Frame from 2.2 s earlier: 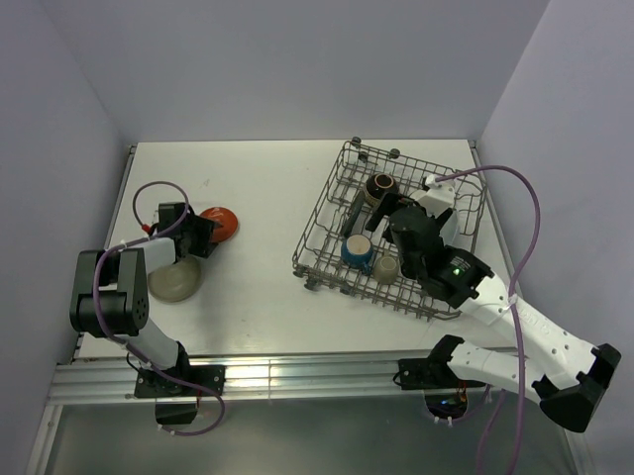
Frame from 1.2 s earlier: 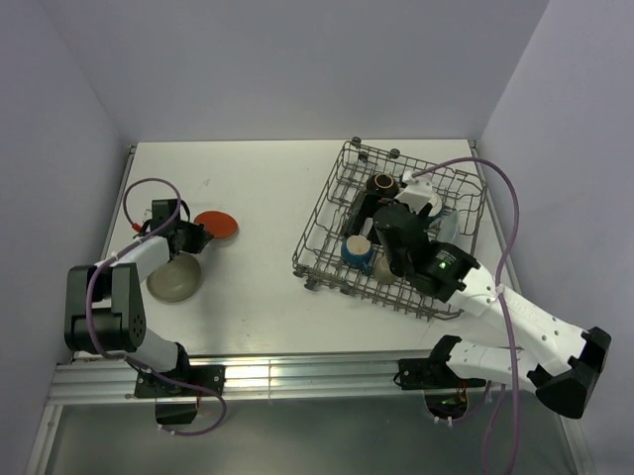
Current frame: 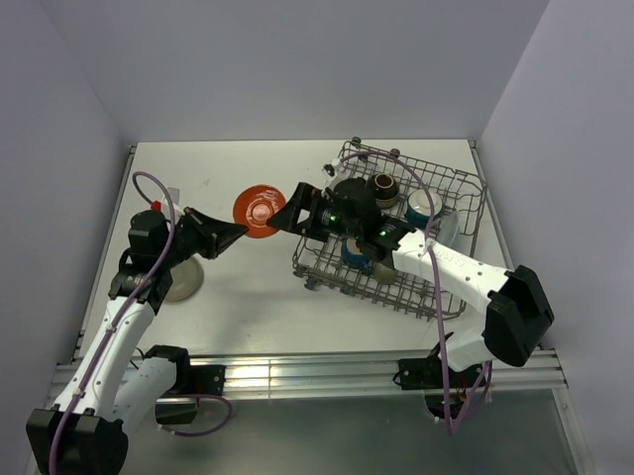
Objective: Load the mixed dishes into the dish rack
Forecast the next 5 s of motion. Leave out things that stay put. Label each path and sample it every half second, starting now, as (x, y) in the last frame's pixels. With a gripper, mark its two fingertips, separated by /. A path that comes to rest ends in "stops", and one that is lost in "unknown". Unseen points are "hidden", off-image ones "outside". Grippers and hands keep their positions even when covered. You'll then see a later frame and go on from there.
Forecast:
orange saucer: (261, 211) (295, 215) (352, 213) hidden hidden hidden hidden (378, 221) stops
robot's left gripper: (245, 227)/(245, 227) (261, 240)/(263, 234) (224, 232)/(235, 217) (210, 253)/(224, 239) (200, 255)/(210, 244) (196, 254)/(204, 244) (191, 262)/(202, 249) (187, 274)/(199, 257) (179, 271)/(189, 257) (185, 264)/(194, 253) (192, 255)/(192, 255)
robot's right gripper: (269, 221)/(292, 228) (280, 223)/(282, 224) (367, 208)/(371, 210) (391, 216)/(396, 218) (391, 220)/(395, 221) (383, 222)/(387, 223) (380, 224)/(385, 225) (367, 227)/(394, 233) (373, 225)/(404, 234) (386, 215)/(420, 226) (376, 218)/(412, 226)

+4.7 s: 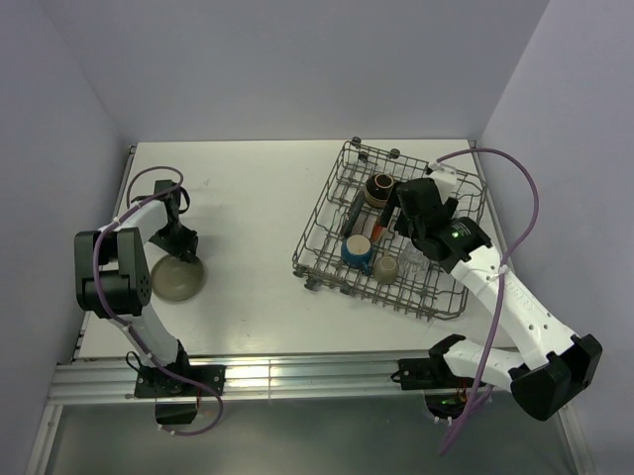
grey-green plate: (178, 277) (178, 279) (190, 273) (206, 269) (215, 271) (220, 269) (247, 256) (334, 202) (392, 199) (403, 208) (400, 218)
robot's left gripper: (187, 261)/(193, 255) (193, 256)/(193, 256) (203, 246)/(203, 246) (213, 246)/(213, 246) (219, 248)/(219, 248) (224, 249)/(224, 249) (189, 210)/(203, 191) (185, 218)/(202, 198) (197, 228)/(213, 209) (203, 236)/(218, 218) (203, 236)/(219, 220)
robot's right gripper: (389, 214)/(423, 225) (351, 222)/(388, 226) (267, 244)/(298, 238) (227, 259)/(255, 248) (212, 270)/(238, 258) (219, 267)/(224, 265) (251, 266)/(255, 264) (342, 192)/(348, 192) (413, 196)/(419, 198) (413, 204)/(418, 206) (407, 213)/(413, 214)

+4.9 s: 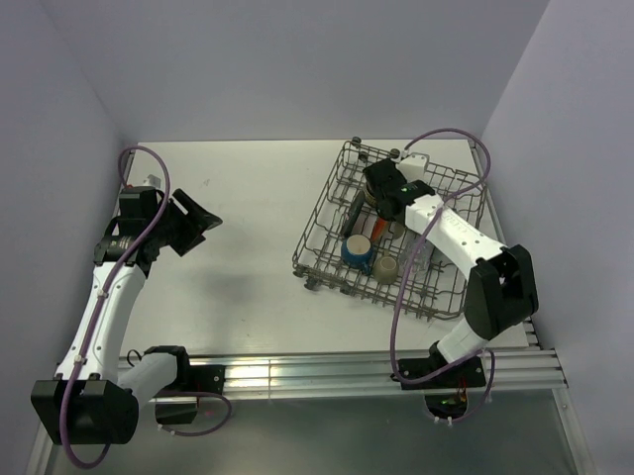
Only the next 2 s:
grey-green plate: (400, 217) (399, 224) (398, 227) stops
robot's right gripper: (408, 212)/(413, 213) (405, 220)/(410, 221) (402, 225)/(407, 226) (398, 231)/(418, 235) (400, 224)/(434, 233)

